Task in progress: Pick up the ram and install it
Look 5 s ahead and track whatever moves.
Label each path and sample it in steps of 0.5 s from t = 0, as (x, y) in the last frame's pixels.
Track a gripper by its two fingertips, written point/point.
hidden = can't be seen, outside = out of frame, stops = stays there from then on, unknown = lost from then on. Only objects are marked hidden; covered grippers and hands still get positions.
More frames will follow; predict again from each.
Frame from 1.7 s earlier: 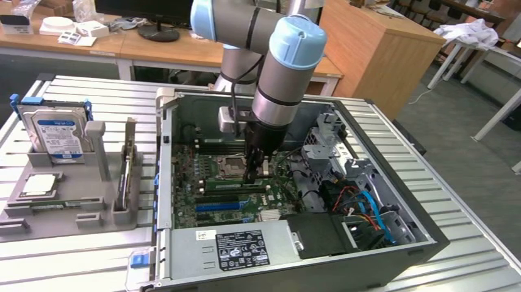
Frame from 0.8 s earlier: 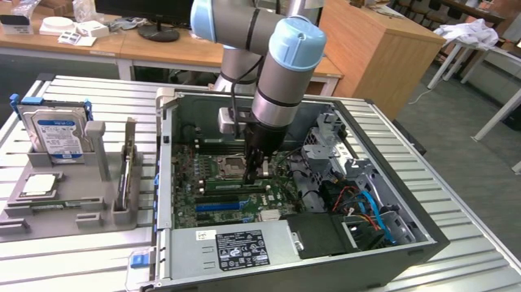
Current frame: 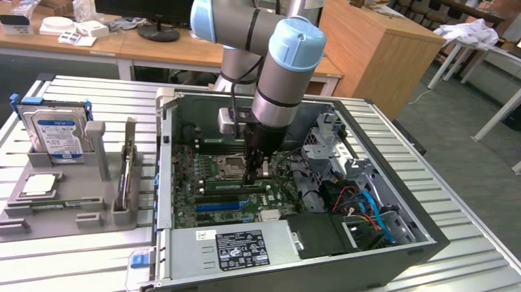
black robot gripper: (248, 184)/(248, 182) (248, 185)/(248, 182) (248, 185)/(248, 183) (248, 185)/(248, 183) (248, 184)/(248, 182) (249, 182)/(249, 179) (250, 179)/(250, 176) (251, 175)/(251, 173) (253, 172)/(253, 170) (254, 169)/(254, 167) (255, 166)/(255, 163)

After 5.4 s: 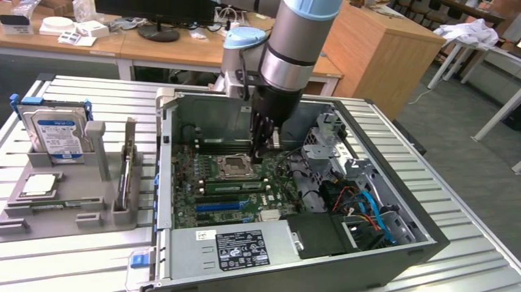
black robot gripper: (256, 163)/(256, 161) (257, 159)/(257, 157) (257, 156)/(257, 154) (258, 154)/(258, 151) (259, 151)/(259, 149) (260, 149)/(260, 146) stops

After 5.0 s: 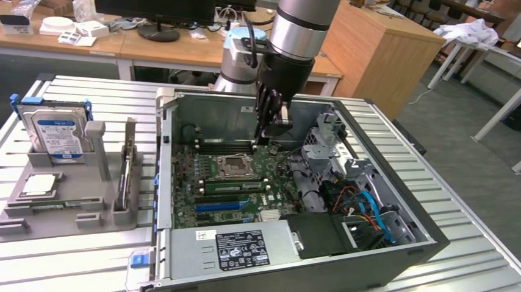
black robot gripper: (261, 145)/(261, 143) (261, 143)/(261, 142) (261, 143)/(261, 142) (262, 143)/(262, 142) (262, 143)/(262, 142) (266, 143)/(266, 142) (269, 143)/(269, 142) (273, 143)/(273, 142) (275, 143)/(275, 142) stops

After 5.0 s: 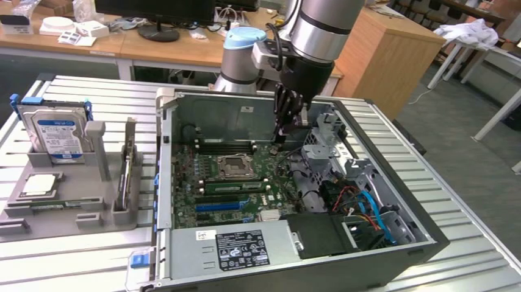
black robot gripper: (278, 143)/(278, 142) (278, 143)/(278, 142) (278, 144)/(278, 143) (278, 145)/(278, 144) (278, 146)/(278, 145) (277, 147)/(277, 146) (277, 148)/(277, 147) (277, 149)/(277, 149) (276, 151)/(276, 150) stops

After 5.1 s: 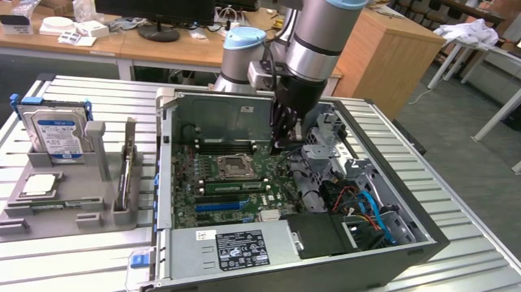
black robot gripper: (275, 154)/(275, 153) (275, 155)/(275, 154) (274, 157)/(274, 156) (274, 158)/(274, 157) (273, 159)/(273, 159) (272, 160)/(272, 160) (272, 161)/(272, 161) (272, 163)/(272, 162) stops

